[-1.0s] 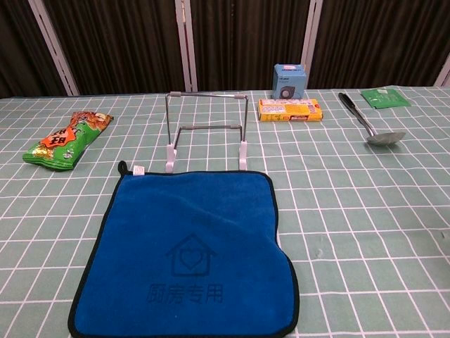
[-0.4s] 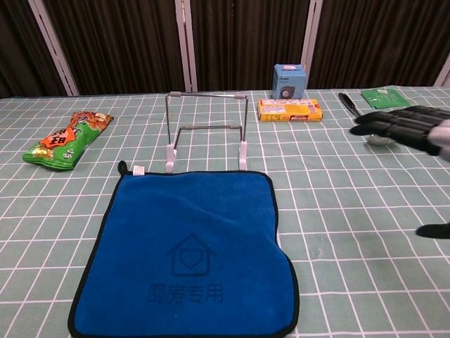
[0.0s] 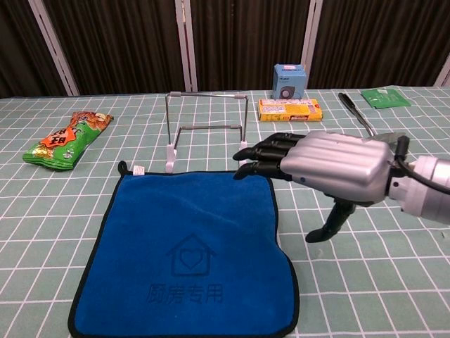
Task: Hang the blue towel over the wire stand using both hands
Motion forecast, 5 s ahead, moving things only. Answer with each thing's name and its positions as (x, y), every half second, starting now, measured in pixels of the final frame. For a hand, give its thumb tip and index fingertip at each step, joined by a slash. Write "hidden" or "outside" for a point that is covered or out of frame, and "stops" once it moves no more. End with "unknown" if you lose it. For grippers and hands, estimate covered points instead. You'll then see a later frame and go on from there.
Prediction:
left robot hand: outside outside outside outside outside outside (31, 213)/(58, 148) (84, 229)/(123, 193) (99, 242)/(136, 211) (109, 237)/(138, 215) (115, 227)/(133, 214)
right robot hand: (306, 239)/(234, 177) (306, 247)/(238, 200) (288, 242)/(226, 196) (262, 229)/(215, 198) (249, 218)/(240, 218) (247, 216)/(238, 217) (245, 209)/(237, 210) (246, 204)/(237, 205) (249, 202)/(240, 204) (251, 203)/(243, 204) (253, 203)/(244, 205)

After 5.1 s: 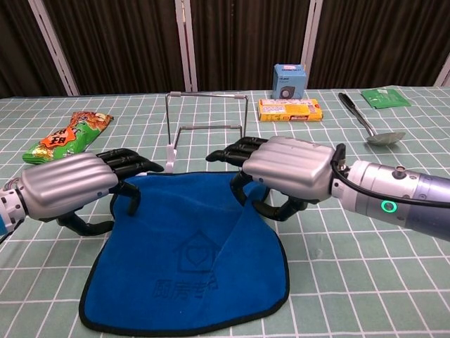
blue towel: (189, 249) (191, 246) (193, 177) (195, 86) (202, 67) (209, 86) (213, 105) (211, 115) (205, 124) stops
left robot hand: (117, 225)/(131, 214) (111, 220)/(117, 212) (103, 147)/(110, 135) (105, 53)/(110, 36) (124, 30)/(129, 14) (133, 59)/(139, 45) (136, 84)/(143, 70) (135, 95)/(144, 65) (127, 104)/(143, 40) (88, 114)/(103, 40) (13, 128)/(24, 39)
right robot hand: (253, 204)/(245, 205) (252, 201)/(243, 202) (252, 122)/(242, 121) (254, 30)/(243, 24) (260, 20)/(251, 13) (273, 50)/(264, 44) (279, 71)/(272, 66) (282, 87)/(268, 61) (289, 108)/(260, 39) (320, 110)/(290, 34) (397, 126)/(363, 37)

